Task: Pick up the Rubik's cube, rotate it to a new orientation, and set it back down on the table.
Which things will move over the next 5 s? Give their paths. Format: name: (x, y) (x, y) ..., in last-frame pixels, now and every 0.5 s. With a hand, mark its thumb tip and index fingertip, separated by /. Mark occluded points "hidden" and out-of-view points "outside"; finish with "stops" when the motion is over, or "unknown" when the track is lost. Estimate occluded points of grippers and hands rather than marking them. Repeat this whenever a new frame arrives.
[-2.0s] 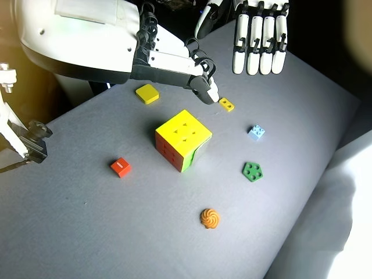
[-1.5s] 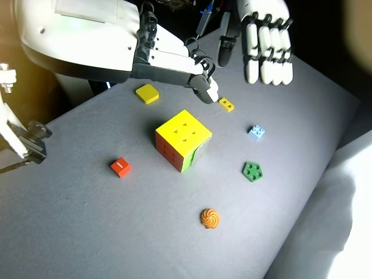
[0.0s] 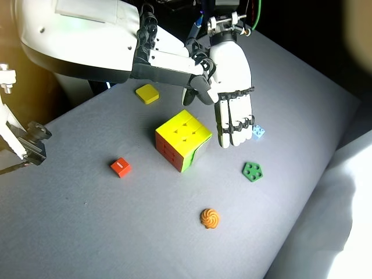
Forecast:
Rubik's cube: (183, 141) (183, 141) (183, 141) (183, 141) (183, 141) (183, 141) (183, 141) (183, 141) (183, 140) (182, 139) (193, 133)
left robot hand: (133, 66)/(210, 101) (132, 67)/(209, 102) (132, 67)/(210, 102) (133, 66)/(211, 102) (132, 67)/(209, 103) (132, 68)/(209, 103) (132, 69)/(206, 105) (132, 70)/(206, 106) (131, 72)/(203, 108) (130, 76)/(202, 110) (135, 106)/(157, 126)
right robot hand: (185, 104)/(224, 146) (181, 108)/(219, 152) (177, 107)/(216, 152) (180, 109)/(214, 157) (171, 113)/(210, 160) (167, 119)/(209, 165) (168, 122)/(211, 168) (167, 123)/(211, 169) (166, 123)/(207, 166) (167, 121)/(199, 157) (181, 109)/(213, 152)

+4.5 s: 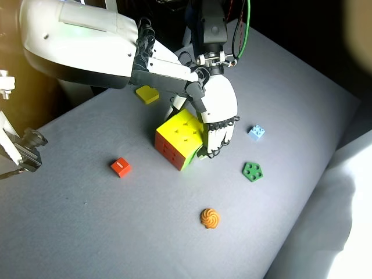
Rubik's cube: (182, 139) (193, 133) (199, 131) (199, 130) (201, 129) (202, 129) (203, 129) (204, 129) (206, 129) (208, 129) (212, 129)
left robot hand: (130, 76)/(202, 110) (135, 106)/(157, 126) (133, 125)/(138, 129) (128, 131)/(131, 128) (130, 140)/(140, 139) (130, 147)/(143, 147) (125, 149)/(136, 150) (127, 149)/(132, 151) (137, 149)/(143, 151) (131, 159)/(138, 161) (137, 159)/(143, 162)
right robot hand: (167, 121)/(199, 157) (181, 109)/(213, 152) (186, 104)/(220, 152) (184, 105)/(220, 151) (186, 104)/(222, 151) (187, 104)/(223, 151) (186, 105)/(223, 151) (187, 108)/(226, 151) (189, 108)/(229, 151) (190, 110)/(231, 152) (194, 111)/(236, 151)

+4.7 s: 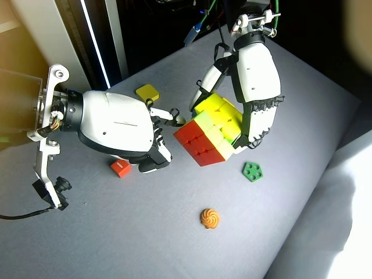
Rubik's cube: (210, 129) (214, 129) (216, 129) (215, 129) (215, 129) (214, 128) (216, 128) (219, 129) (216, 128) (211, 127) (207, 124)
left robot hand: (134, 160)/(140, 163) (139, 158)/(144, 162) (142, 159)/(148, 162) (143, 162)/(149, 164) (143, 164)/(150, 166) (145, 147)/(153, 148) (149, 135)/(157, 136) (153, 143)/(160, 144) (156, 150)/(163, 152) (157, 153)/(164, 158) (158, 153)/(164, 159)
right robot hand: (192, 110)/(234, 152) (196, 111)/(237, 151) (197, 110)/(239, 151) (196, 110)/(239, 151) (196, 109)/(238, 152) (195, 108)/(238, 151) (197, 106)/(240, 151) (200, 106)/(241, 151) (198, 105)/(239, 152) (197, 105)/(232, 150) (196, 104)/(224, 147)

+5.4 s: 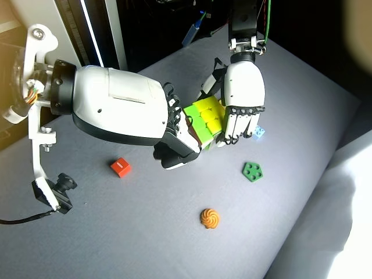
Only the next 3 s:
left robot hand: (158, 153)/(163, 160) (155, 149)/(158, 159) (155, 150)/(159, 159) (153, 150)/(157, 159) (155, 145)/(160, 153) (153, 127)/(161, 132) (146, 84)/(164, 83)
right robot hand: (196, 103)/(218, 145) (197, 106)/(226, 147) (196, 108)/(232, 150) (203, 102)/(246, 142) (212, 86)/(260, 125) (208, 67)/(255, 107) (206, 63)/(249, 104)

